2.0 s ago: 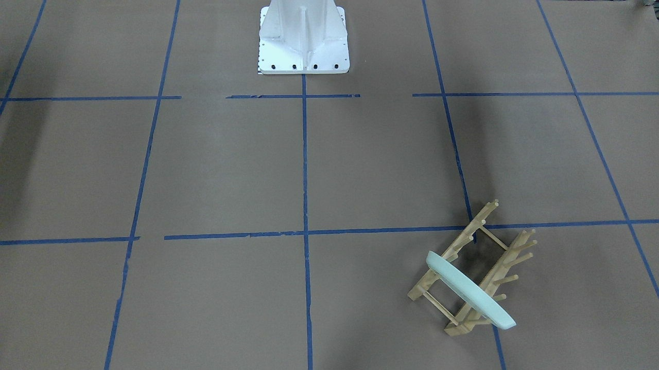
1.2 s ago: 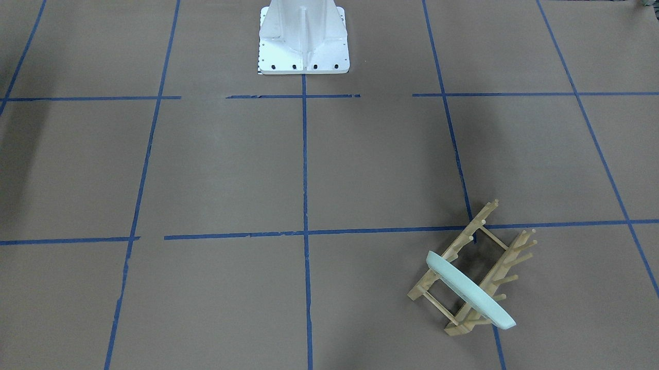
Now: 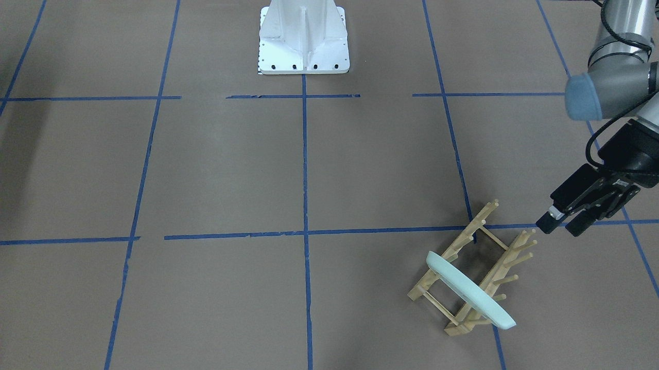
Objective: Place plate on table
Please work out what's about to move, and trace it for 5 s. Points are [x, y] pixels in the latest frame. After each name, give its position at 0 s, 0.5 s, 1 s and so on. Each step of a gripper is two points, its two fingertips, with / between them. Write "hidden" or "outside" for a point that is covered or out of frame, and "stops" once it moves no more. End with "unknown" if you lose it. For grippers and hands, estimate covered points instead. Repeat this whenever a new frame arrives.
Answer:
pale green plate: [471, 290] [471, 290] [473, 292] [475, 295] [480, 296] [496, 293] [513, 290] [517, 265] [506, 214] [487, 190] [463, 187]
robot's left gripper: [570, 232]/[542, 229] [514, 262]/[491, 260] [486, 279]/[465, 281] [470, 288]/[455, 290] [463, 292]/[462, 292] [467, 290]/[467, 290] [506, 289]/[506, 289] [513, 252]/[512, 252] [501, 188]/[499, 188] [426, 166]/[424, 166] [398, 164]/[396, 164]

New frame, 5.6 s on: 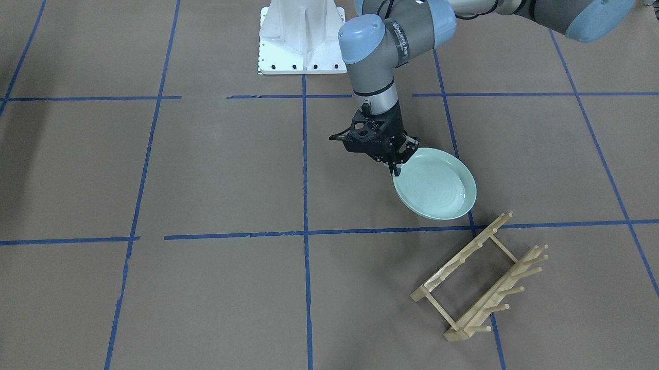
pale green plate: [435, 184] [419, 182] [418, 184] stops
robot's left gripper: [396, 174]/[394, 174] [386, 171]/[384, 170] [399, 175]/[370, 171] [444, 191]/[400, 180] [540, 212]/[487, 190] outside/[614, 181] outside outside outside stops

